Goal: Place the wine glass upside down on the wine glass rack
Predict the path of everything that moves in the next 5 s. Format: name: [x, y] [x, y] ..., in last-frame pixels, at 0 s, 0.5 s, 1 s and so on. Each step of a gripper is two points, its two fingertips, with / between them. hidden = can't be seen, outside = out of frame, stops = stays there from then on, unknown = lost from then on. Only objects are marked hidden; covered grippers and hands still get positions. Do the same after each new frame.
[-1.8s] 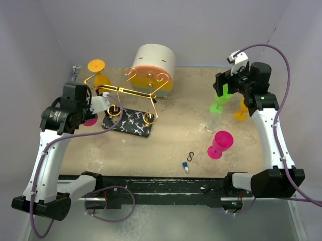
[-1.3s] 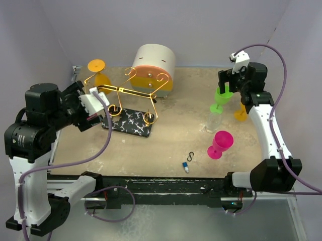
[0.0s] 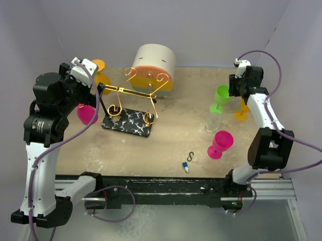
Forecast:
green wine glass: [221, 98] [222, 96] [226, 87] [223, 54] [197, 56] [185, 62] [182, 65] [183, 67] [183, 69] [172, 66] [144, 52]
robot's left gripper: [79, 77]/[102, 89] [78, 77]/[100, 88] [77, 77]/[100, 87] [91, 68]/[112, 78] [126, 61]/[138, 67] [150, 66]/[156, 69] [160, 73]/[163, 73] [160, 74]/[162, 74] [161, 72]/[161, 72] [150, 66]/[150, 66] [125, 55]/[125, 55]
robot's right gripper: [229, 91]/[236, 90] [230, 92]/[232, 92] [235, 81]/[236, 81] [240, 44]/[240, 44] [211, 45]/[211, 45] [197, 50]/[197, 50] [194, 54]/[194, 54] [196, 55]/[196, 55] [196, 56]/[196, 56] [193, 68]/[203, 53] [198, 67]/[213, 51]

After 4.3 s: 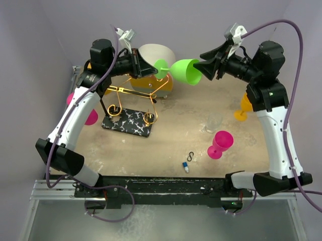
green wine glass: [180, 71] [154, 56] [122, 43] [106, 43] [107, 45] [111, 56] [115, 69] [118, 79] [125, 89] [130, 93] [134, 93]
robot's left gripper: [157, 70]/[157, 70] [132, 59]/[132, 59] [94, 44]/[94, 44] [73, 40]/[73, 40] [90, 37]/[90, 37] [103, 46]/[103, 46] [111, 58]/[111, 58] [115, 68]/[115, 68] [121, 75]/[121, 75] [125, 76]/[125, 76] [129, 75]/[129, 75]
robot's right gripper: [194, 64]/[200, 55] [195, 69]/[209, 52] [200, 70]/[217, 54] [198, 93]/[213, 78] [206, 94]/[221, 80] [205, 96]/[220, 82] [205, 96]/[220, 82] [205, 97]/[220, 83] [206, 96]/[221, 82] stops

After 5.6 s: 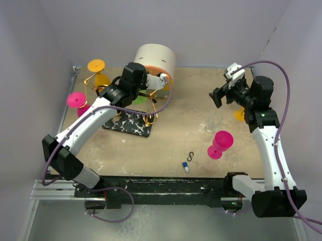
green wine glass: [138, 92] [139, 86] [136, 81] [133, 82] [130, 85] [131, 89] [129, 87] [129, 86] stops
robot's left gripper: [132, 73]/[132, 73] [133, 70]/[133, 70] [129, 67]/[129, 67] [126, 68]/[126, 68] [124, 70]/[124, 70] [124, 72]/[124, 73] [124, 74]/[124, 76] [122, 74]/[123, 79] [117, 73]/[119, 80] [110, 71]/[117, 84] [100, 68]/[116, 85]
robot's right gripper: [209, 93]/[226, 80] [209, 93]/[225, 80] [209, 94]/[225, 81] [209, 94]/[225, 81] [209, 94]/[225, 81] [209, 94]/[225, 81] [209, 94]/[225, 81] [209, 94]/[225, 81] [210, 94]/[226, 81] [213, 93]/[230, 82] [235, 95]/[255, 92]

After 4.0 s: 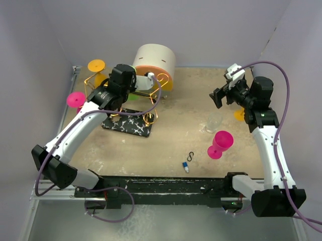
orange wine glass: [248, 105] [248, 105] [248, 105] [248, 105] [249, 105] [250, 103] [246, 95] [228, 81] [211, 72] [196, 57] [182, 60]
robot's left gripper: [117, 73]/[119, 80] [108, 70]/[117, 85] [99, 68]/[116, 85] [98, 68]/[115, 85] [98, 69]/[116, 86] [99, 72]/[116, 88] [97, 74]/[115, 90] [91, 74]/[111, 87] [91, 65]/[113, 74] [103, 57]/[124, 64] [113, 65]/[130, 71]
robot's right gripper: [210, 94]/[226, 81] [214, 93]/[230, 82] [239, 96]/[259, 93] [257, 95]/[274, 97] [259, 97]/[267, 98] [261, 99]/[261, 99] [260, 87]/[261, 87] [238, 76]/[238, 76] [226, 65]/[227, 65] [209, 48]/[209, 48] [179, 48]/[179, 48]

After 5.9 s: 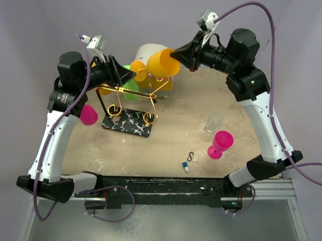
orange wine glass: [157, 65] [156, 68] [153, 72] [144, 75] [122, 84] [99, 94] [99, 109] [104, 118] [104, 121] [106, 119] [110, 116]
robot's left gripper: [130, 72]/[136, 73] [135, 72]/[135, 72] [130, 72]/[130, 72] [119, 72]/[119, 72] [80, 66]/[80, 66] [65, 80]/[65, 80] [85, 94]/[85, 94] [94, 97]/[94, 97] [99, 100]/[99, 100] [98, 100]/[98, 100] [102, 92]/[102, 92]
robot's right gripper: [170, 53]/[171, 53] [169, 56]/[169, 55] [166, 64]/[172, 55] [176, 69]/[188, 48] [192, 76]/[209, 58] [200, 94]/[215, 82] [199, 96]/[214, 83] stops

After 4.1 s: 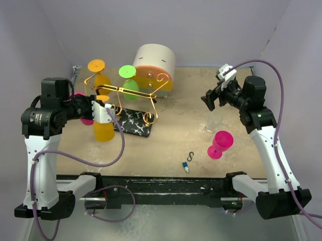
orange wine glass: [103, 122] [107, 118] [111, 115] [115, 111] [117, 117] [117, 122] [114, 126] [112, 126] [115, 122] [115, 116] [118, 120]
robot's left gripper: [99, 102]/[99, 102] [99, 97]/[99, 97] [104, 92]/[104, 92] [111, 94]/[111, 94] [115, 98]/[115, 98] [115, 104]/[115, 104] [113, 108]/[113, 108] [109, 109]/[109, 109] [107, 107]/[107, 110] [104, 109]/[104, 114] [98, 106]/[99, 120]
robot's right gripper: [201, 97]/[217, 83] [201, 97]/[216, 84] [201, 97]/[216, 84] [201, 97]/[216, 84] [201, 98]/[216, 84] [201, 98]/[216, 85] [201, 98]/[216, 85] [202, 98]/[217, 85] [203, 98]/[217, 85] [203, 101]/[218, 88] [211, 108]/[227, 95]

